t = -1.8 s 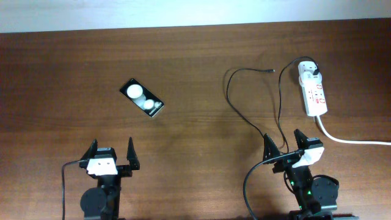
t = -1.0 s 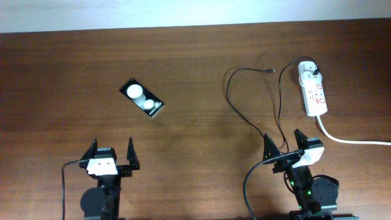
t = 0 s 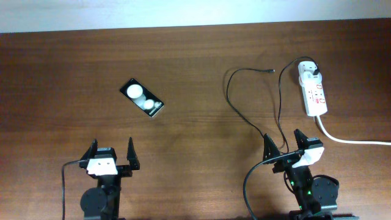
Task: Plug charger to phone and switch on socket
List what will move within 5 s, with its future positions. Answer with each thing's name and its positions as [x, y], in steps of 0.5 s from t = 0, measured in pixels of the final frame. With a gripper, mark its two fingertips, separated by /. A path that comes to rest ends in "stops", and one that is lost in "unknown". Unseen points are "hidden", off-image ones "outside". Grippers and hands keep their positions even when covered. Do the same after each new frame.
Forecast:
robot's left gripper: [97, 141]/[129, 139] [97, 141]/[129, 139] [97, 141]/[129, 139] [97, 142]/[130, 139] [90, 144]/[125, 142] [95, 132]/[130, 132] [115, 113]/[146, 117] [118, 116]/[145, 112] [98, 89]/[128, 72] [120, 67]/[146, 49] [130, 90]/[151, 73]

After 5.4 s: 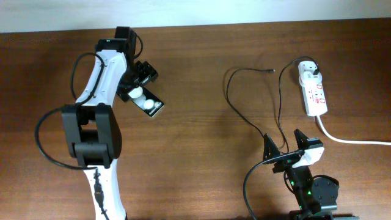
black Galaxy phone: [142, 98] [142, 98] [142, 98] [142, 98] [142, 98] [142, 99] [140, 92] [139, 84] [143, 75] [151, 66] [154, 102]
robot's left gripper: [132, 99]/[153, 82] [132, 105]/[151, 87] [130, 105]/[150, 87] [130, 105]/[149, 87] [131, 108]/[150, 91] [134, 107]/[150, 93] [135, 106]/[149, 93] [132, 94]/[147, 81] [130, 80]/[147, 67] [140, 65]/[162, 56] [134, 121]/[157, 113]

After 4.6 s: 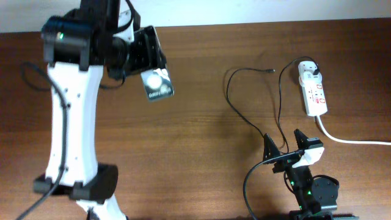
black Galaxy phone: [153, 65] [154, 112] [170, 124] [190, 127] [201, 126] [201, 126] [201, 126] [201, 125] stops
robot's left gripper: [139, 71]/[163, 63] [138, 121]/[160, 113] [158, 136]/[175, 124] [188, 134]/[198, 119] [196, 132]/[202, 115] [196, 132]/[202, 115] [196, 132]/[202, 116] [196, 132]/[202, 114] [198, 129]/[203, 112] stops
robot's right gripper: [267, 135]/[295, 130] [267, 135]/[295, 130] [267, 135]/[295, 130] [267, 135]/[295, 130] [267, 135]/[295, 130] [241, 163]/[253, 147] [243, 159]/[254, 146] [252, 138]/[276, 137] [235, 137]/[255, 131] [196, 140]/[224, 131] [198, 126]/[214, 123]

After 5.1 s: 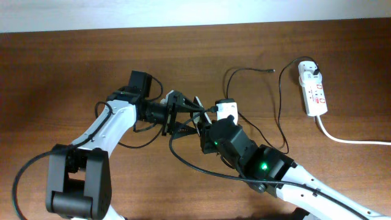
black Galaxy phone: [203, 123] [203, 123] [202, 123] [214, 108] [207, 114] [202, 118] [192, 121] [182, 124] [174, 123] [166, 116] [176, 121]
robot's left gripper: [198, 130]/[203, 111] [198, 130]/[203, 111] [198, 129]/[204, 104] [142, 131]/[158, 116] [119, 166]/[134, 142] [163, 142]/[161, 115] [184, 133]/[182, 107] [181, 124]/[179, 112] [180, 119]/[179, 115] [171, 111]/[171, 111] [177, 101]/[178, 101]
robot's right gripper: [199, 124]/[212, 122] [201, 124]/[206, 124] [203, 123]/[205, 123] [220, 110]/[220, 110] [210, 117]/[211, 117] [209, 119]/[209, 119] [197, 124]/[197, 124] [186, 125]/[186, 125] [180, 125]/[181, 125] [181, 125]/[187, 140] [221, 145]/[241, 159]

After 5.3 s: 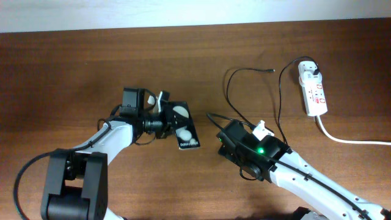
black Galaxy phone: [185, 125] [185, 130] [186, 134] [186, 136] [186, 136] [186, 136] [186, 136] [186, 136] [185, 135] [185, 134] [185, 130]
black charger cable: [269, 104] [269, 104] [269, 104] [269, 104] [269, 105] [274, 110] [277, 114] [277, 114] [279, 117] [282, 121] [277, 124]
robot's left gripper: [190, 122]/[190, 122] [195, 133]/[195, 132] [194, 133]/[194, 132] [194, 134]/[194, 134] [194, 134]/[194, 134] [193, 134]/[194, 134] [193, 134]/[193, 134] [193, 134]/[193, 134] [193, 134]/[193, 134] [193, 132]/[193, 132] [193, 128]/[193, 128]
robot's right gripper: [228, 148]/[254, 165] [229, 147]/[255, 163] [254, 90]/[276, 111] [255, 57]/[273, 77] [249, 59]/[263, 78] [251, 80]/[252, 81] [244, 98]/[266, 104] [242, 96]/[267, 102] [250, 102]/[257, 104] [250, 109]/[250, 109] [239, 127]/[239, 127]

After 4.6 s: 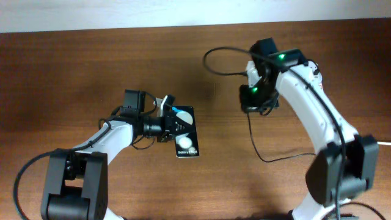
black Galaxy phone: [186, 131] [185, 130] [186, 130] [176, 113] [163, 93] [165, 95] [165, 95] [171, 97] [177, 99] [180, 97] [182, 92]
black charger cable: [283, 122] [276, 125] [272, 127] [272, 127] [272, 127] [272, 127] [272, 127] [271, 132] [269, 138] [266, 139] [262, 138]
robot's left gripper: [193, 129]/[193, 129] [193, 128]/[193, 128] [192, 128]/[192, 128] [193, 103]/[193, 103] [173, 91]/[173, 91] [173, 91]/[173, 91] [173, 91]/[173, 91] [173, 91]/[173, 91] [176, 92]/[176, 92] [189, 86]/[189, 85] [191, 87]/[191, 87]
robot's right gripper: [245, 111]/[245, 111] [243, 132]/[243, 132] [241, 107]/[276, 107] [230, 106]/[263, 105] [221, 103]/[238, 104] [221, 117]/[232, 117] [224, 117]/[228, 117] [227, 120]/[228, 120] [237, 126]/[237, 126] [200, 148]/[201, 148] [198, 131]/[199, 131]

